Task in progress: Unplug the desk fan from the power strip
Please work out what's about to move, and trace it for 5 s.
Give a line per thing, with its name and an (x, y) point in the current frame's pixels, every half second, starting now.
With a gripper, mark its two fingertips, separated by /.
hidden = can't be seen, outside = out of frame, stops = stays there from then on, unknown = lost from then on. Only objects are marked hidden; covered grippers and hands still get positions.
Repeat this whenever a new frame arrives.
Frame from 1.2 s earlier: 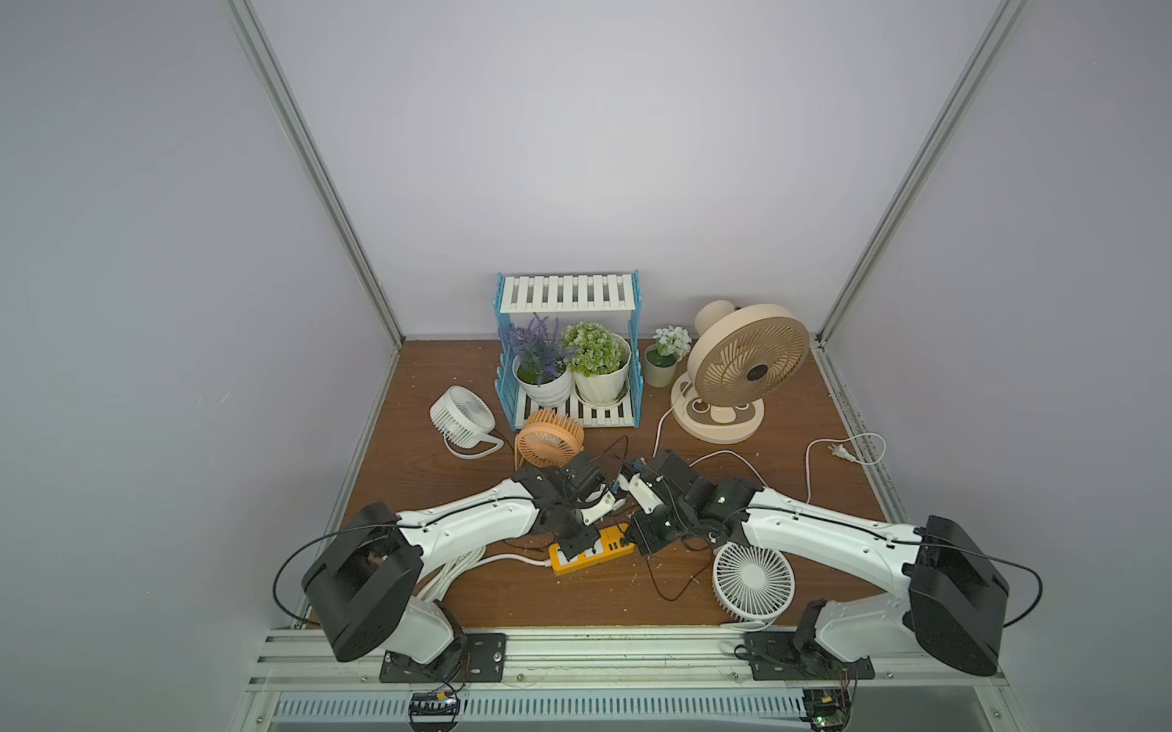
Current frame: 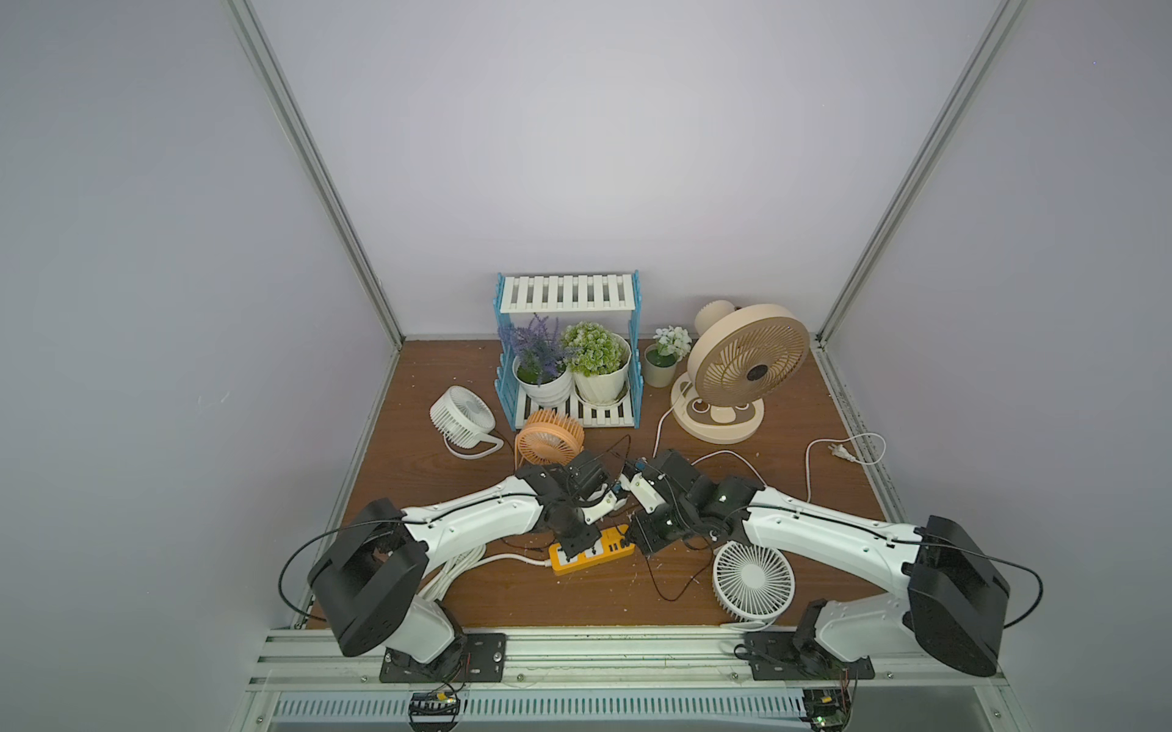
white fan's black plug: (626, 533) (626, 533) (626, 533) (635, 531) (649, 529) (672, 517) (696, 503) hidden hidden hidden hidden
robot's right gripper: (627, 539)/(627, 539) (633, 539)/(633, 539) (629, 538)/(629, 538) (625, 534)/(625, 534) (648, 535)/(648, 535) (682, 497)/(682, 497) (718, 476)/(718, 476) (721, 486)/(741, 492) (669, 511)/(689, 504) (631, 549)/(647, 531) (619, 539)/(631, 525)

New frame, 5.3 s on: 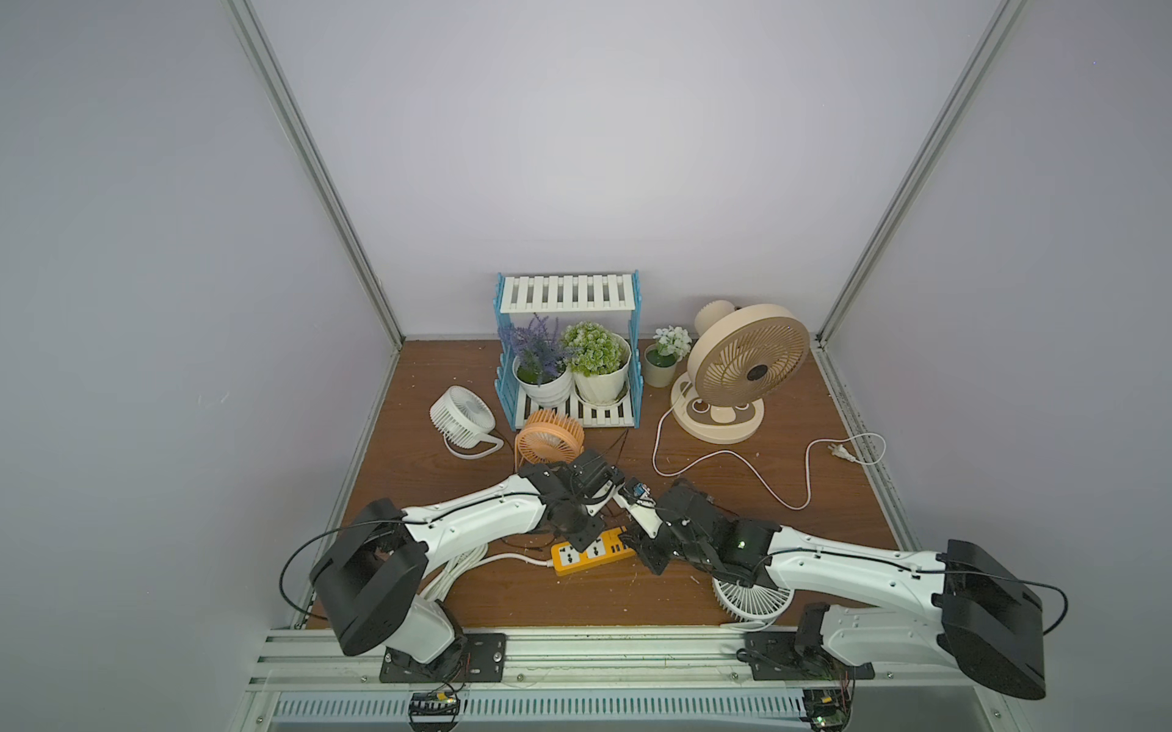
orange fan's black plug: (619, 527) (619, 527) (619, 527) (622, 525) (626, 500) (617, 449) hidden (617, 441) stops
robot's left gripper: (582, 521)/(597, 538) (584, 525)/(599, 542) (590, 525)/(602, 540) (590, 525)/(602, 541) (583, 519)/(598, 539) (562, 441)/(598, 461) (471, 446)/(522, 436) (414, 463)/(460, 437) (417, 455)/(463, 437) (454, 442)/(499, 439) (447, 444)/(490, 439)
robot's right gripper: (620, 538)/(627, 531) (623, 536)/(623, 536) (626, 535)/(626, 535) (626, 529)/(626, 529) (641, 508)/(641, 508) (631, 433)/(631, 433) (583, 426)/(615, 412) (735, 436)/(779, 439) (759, 444)/(802, 447) (748, 435)/(791, 438) (745, 424)/(789, 425)

